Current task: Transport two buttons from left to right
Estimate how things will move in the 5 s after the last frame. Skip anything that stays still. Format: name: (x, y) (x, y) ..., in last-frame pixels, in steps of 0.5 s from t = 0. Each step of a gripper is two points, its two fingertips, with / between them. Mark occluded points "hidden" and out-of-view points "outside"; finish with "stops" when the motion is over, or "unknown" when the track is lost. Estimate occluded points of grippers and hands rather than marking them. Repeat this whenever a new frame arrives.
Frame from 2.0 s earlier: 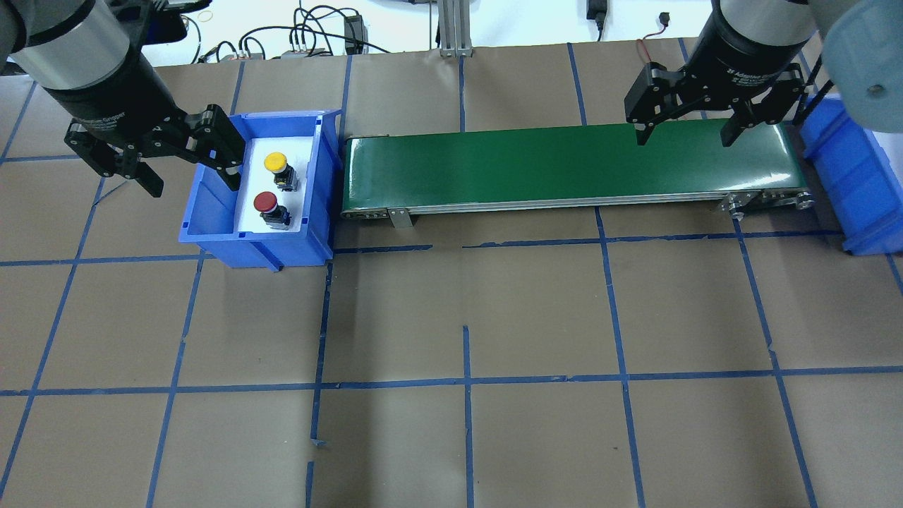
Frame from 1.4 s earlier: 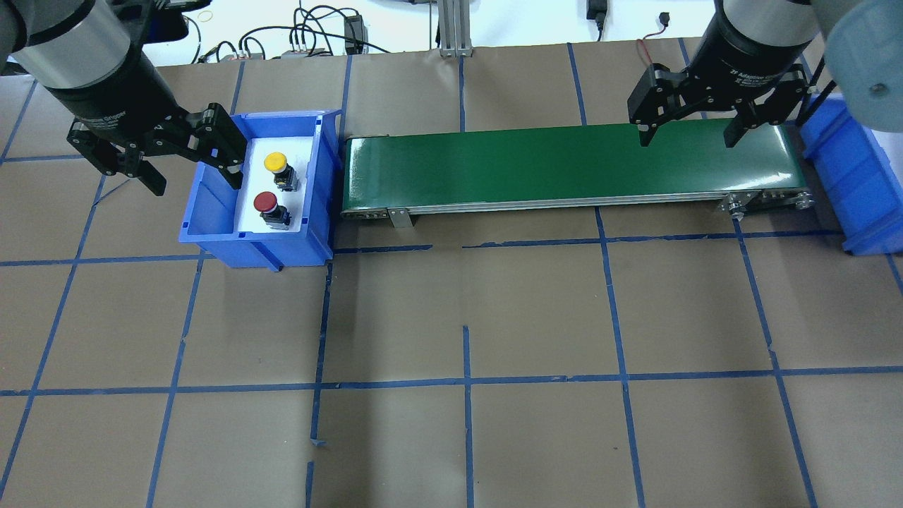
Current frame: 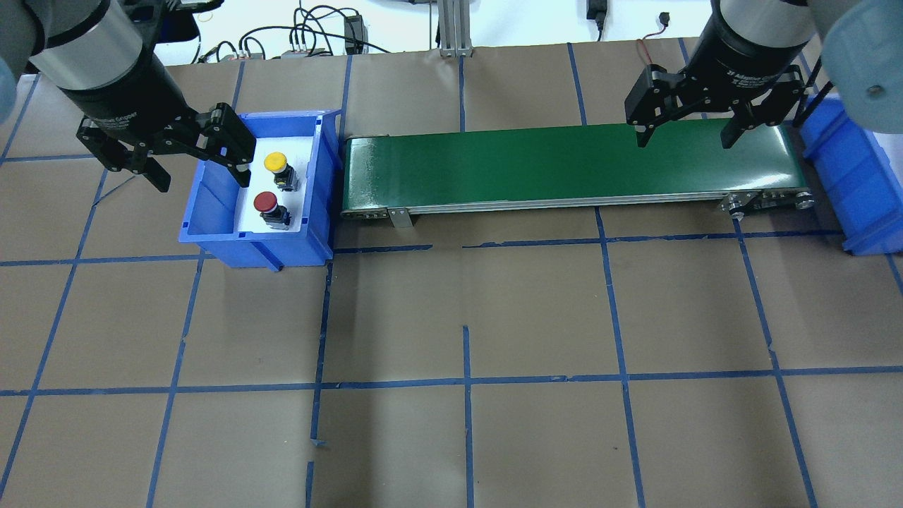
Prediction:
red push button: (272, 210) (272, 210) (272, 210) (272, 210) (272, 210) (272, 210) (275, 209) (275, 209) (271, 205) (265, 199) (246, 187)
robot's left gripper: (171, 183)/(244, 179) (179, 180)/(250, 180) (199, 153)/(257, 154) (224, 173)/(276, 169) (241, 204)/(289, 200) (249, 215)/(290, 211) (264, 212)/(287, 209) (261, 210)/(289, 207) (262, 206)/(287, 204) (252, 197)/(275, 196) (230, 168)/(257, 167)

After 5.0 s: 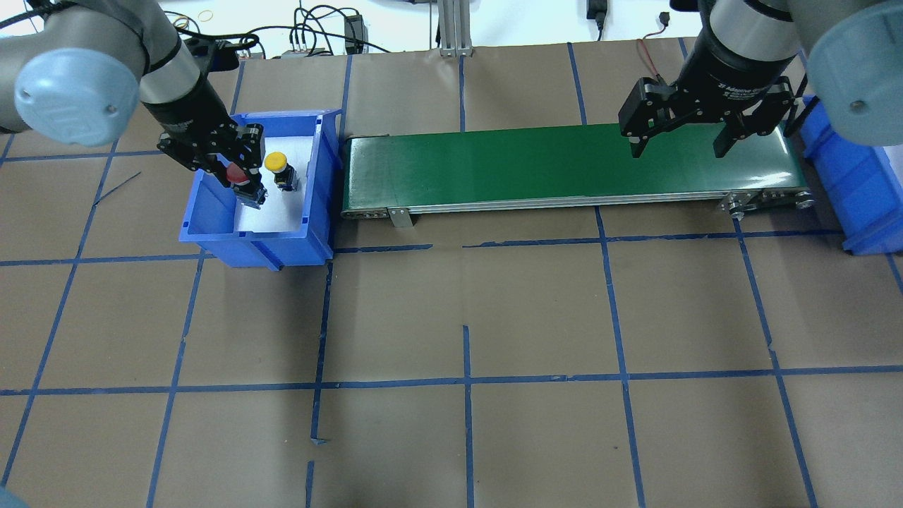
red push button: (246, 186) (291, 152) (348, 148) (374, 153) (379, 158) (386, 159) (393, 159) (400, 158) (408, 157) (416, 157) (423, 156)
robot's left gripper: (232, 168)/(258, 165) (305, 144)/(330, 138) (350, 145)/(373, 138) (364, 153)/(386, 146) (367, 160)/(389, 153) (349, 150)/(395, 133) (300, 137)/(350, 119) (247, 140)/(298, 132) (237, 153)/(285, 148) (246, 170)/(291, 166) (255, 164)/(294, 160)

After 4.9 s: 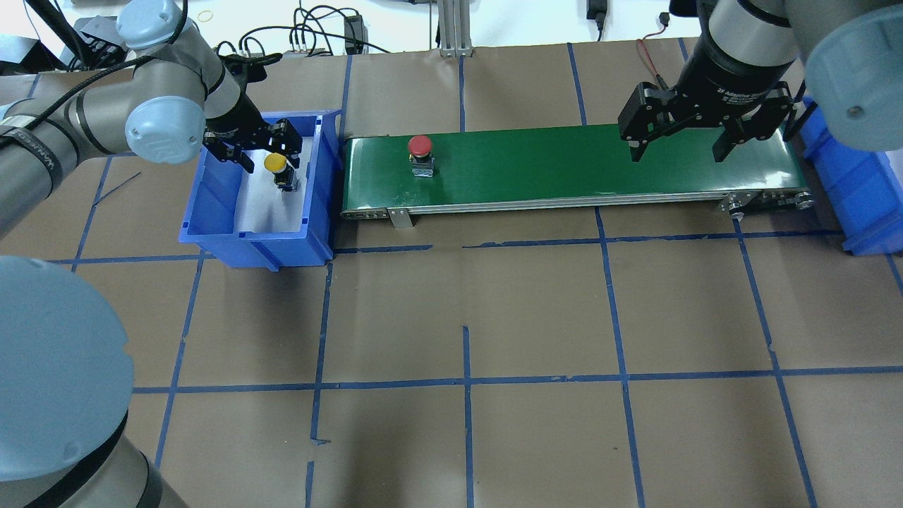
red push button: (420, 157) (429, 155) (436, 155) (443, 155) (450, 155) (458, 154) (465, 154) (473, 154) (481, 154) (487, 153) (494, 152)
yellow push button: (281, 171) (280, 172) (272, 165) (259, 154) (293, 147) (331, 139) (366, 135) (378, 147) (384, 154) (394, 155) (402, 155)
robot's left gripper: (253, 165)/(295, 161) (261, 167)/(291, 163) (263, 162)/(281, 160) (251, 147)/(272, 144) (296, 127)/(318, 123) (336, 128)/(357, 123) (361, 132)/(381, 128) (369, 143)/(389, 139) (371, 152)/(390, 147) (367, 149)/(402, 140) (360, 132)/(401, 121)

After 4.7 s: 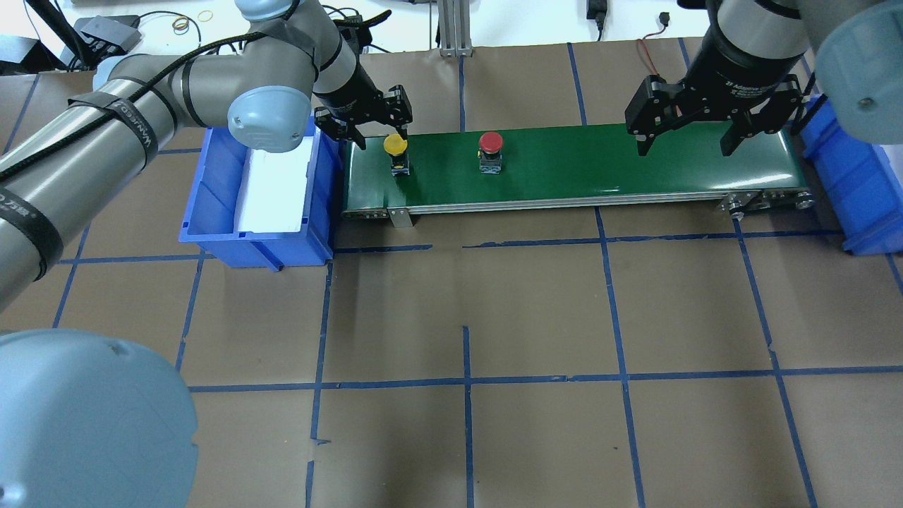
red push button: (490, 152) (498, 152) (506, 152) (514, 151) (521, 151) (529, 151) (537, 150) (546, 150) (554, 150) (561, 149) (568, 148)
yellow push button: (398, 155) (405, 154) (413, 154) (421, 154) (428, 154) (435, 154) (443, 153) (452, 153) (461, 152) (466, 152) (474, 151)
robot's left gripper: (365, 141)/(402, 131) (351, 122)/(396, 109) (300, 131)/(359, 118) (201, 146)/(270, 128) (173, 166)/(245, 145) (173, 170)/(247, 150) (156, 166)/(233, 149) (171, 165)/(245, 147) (196, 168)/(270, 155) stops
robot's right gripper: (644, 150)/(721, 150) (644, 150)/(721, 151) (643, 151)/(720, 151) (641, 152)/(718, 152) (641, 153)/(718, 153) (641, 153)/(718, 153) (644, 152)/(721, 153) (646, 152)/(722, 153) (641, 162)/(715, 160) (629, 171)/(696, 170) (622, 170)/(682, 161)

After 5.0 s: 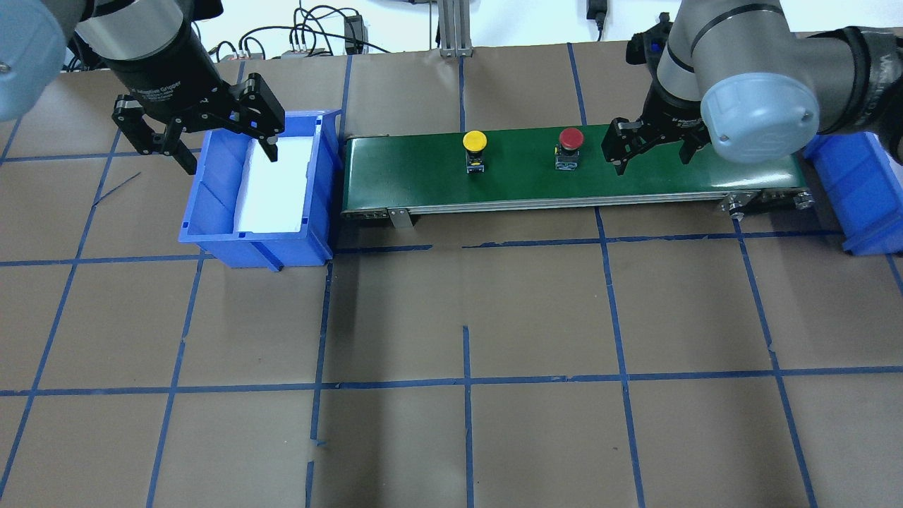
red push button: (569, 148) (577, 148) (585, 147) (592, 147) (601, 147) (609, 146) (615, 145) (621, 145) (631, 144) (640, 144) (643, 144)
yellow push button: (474, 151) (483, 151) (491, 151) (497, 150) (506, 150) (515, 149) (521, 148) (527, 148) (535, 148) (544, 147) (547, 147)
robot's right gripper: (622, 170)/(682, 160) (671, 175)/(708, 143) (733, 164)/(740, 123) (743, 165)/(730, 120) (742, 169)/(728, 123) (710, 165)/(701, 119) (697, 170)/(683, 126) (701, 169)/(687, 125) (702, 171)/(688, 127) (701, 170)/(687, 125) (696, 160)/(690, 115)

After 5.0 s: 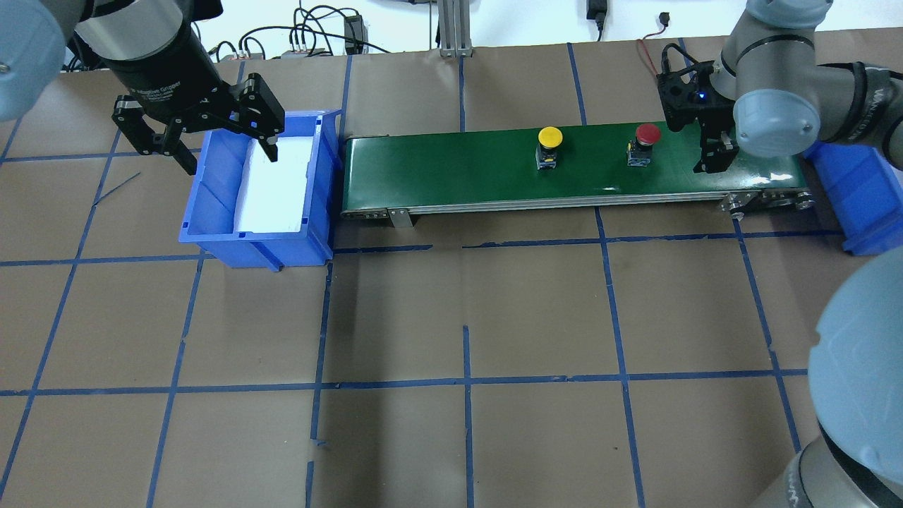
red push button: (643, 144) (655, 144) (662, 144) (670, 143) (678, 143) (687, 143) (733, 117) (889, 99) (897, 137) (902, 161) (902, 161)
yellow push button: (547, 147) (560, 147) (567, 147) (575, 146) (585, 145) (592, 145) (600, 144) (608, 144) (617, 143) (624, 143) (631, 143)
robot's right gripper: (696, 160)/(690, 115) (689, 164)/(679, 121) (685, 165)/(676, 122) (684, 166)/(675, 123) (684, 165)/(677, 127) (689, 160)/(684, 143) (746, 126)/(742, 108) (897, 116)/(890, 96) outside outside outside

